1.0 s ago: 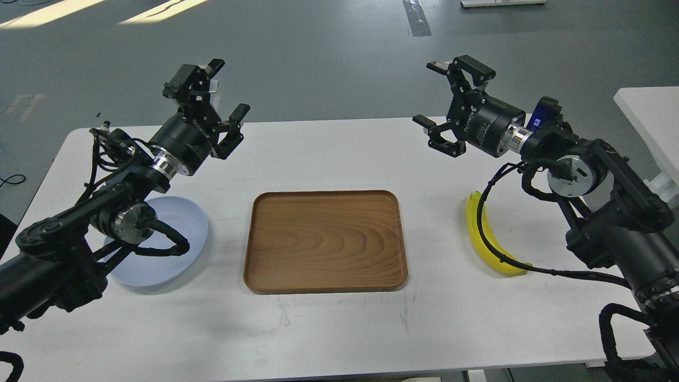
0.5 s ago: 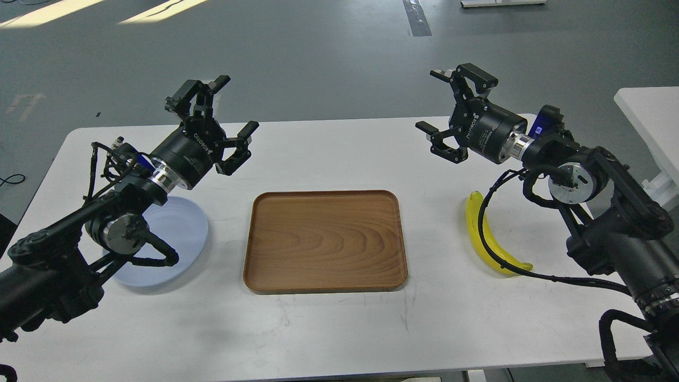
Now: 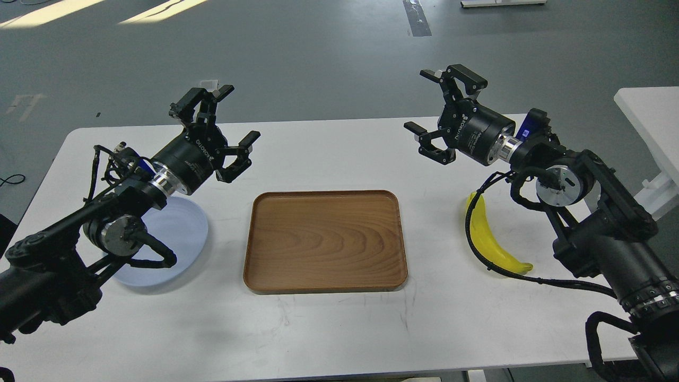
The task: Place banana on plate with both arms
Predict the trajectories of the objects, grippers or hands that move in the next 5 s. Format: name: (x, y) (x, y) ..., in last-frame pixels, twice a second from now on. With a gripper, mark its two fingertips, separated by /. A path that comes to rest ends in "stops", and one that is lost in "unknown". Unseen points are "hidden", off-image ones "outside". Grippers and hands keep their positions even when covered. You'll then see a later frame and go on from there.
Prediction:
light blue plate: (156, 241) (156, 241) (156, 241) (156, 241) (156, 241) (156, 241) (156, 241) (159, 241) (173, 228) (219, 203) (291, 221)
robot's left gripper: (227, 85)/(253, 127) (223, 83)/(251, 125) (224, 87)/(251, 128) (225, 98)/(250, 139) (182, 128)/(157, 141) (140, 197)/(103, 196) (141, 218)/(104, 218) (127, 232)/(121, 232) (121, 212)/(121, 212) (170, 181)/(170, 181) (266, 184)/(266, 184)
robot's right gripper: (426, 70)/(409, 118) (424, 82)/(408, 129) (421, 83)/(405, 130) (419, 86)/(403, 133) (419, 86)/(402, 132) (413, 91)/(397, 138) (414, 94)/(397, 141) (413, 96)/(397, 143) stops

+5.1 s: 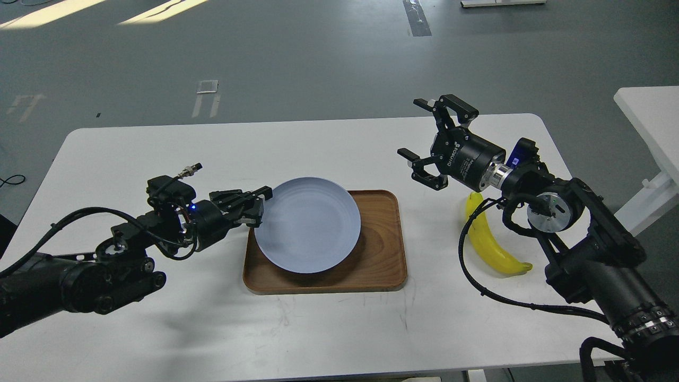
light blue plate: (308, 225) (331, 233) stops
yellow banana: (491, 241) (491, 241) (491, 241) (491, 241) (491, 241) (490, 241) (481, 244) (437, 217) (381, 208) (344, 229) (343, 229)
robot's left gripper: (273, 191)/(273, 191) (298, 199)/(298, 199) (315, 204)/(286, 192) (291, 34)/(293, 78) (272, 60)/(281, 106) (263, 74)/(272, 119) (260, 79)/(269, 123) (260, 82)/(269, 126) (254, 82)/(262, 126) (246, 86)/(255, 129) (245, 81)/(256, 125)
robot's right gripper: (419, 99)/(402, 145) (423, 100)/(406, 145) (425, 100)/(407, 146) (434, 125)/(444, 162) (468, 200)/(505, 188) (462, 238)/(494, 224) (464, 252)/(475, 247) (441, 222)/(444, 221) (355, 229)/(357, 227) (330, 245)/(358, 221) (328, 153)/(359, 156)

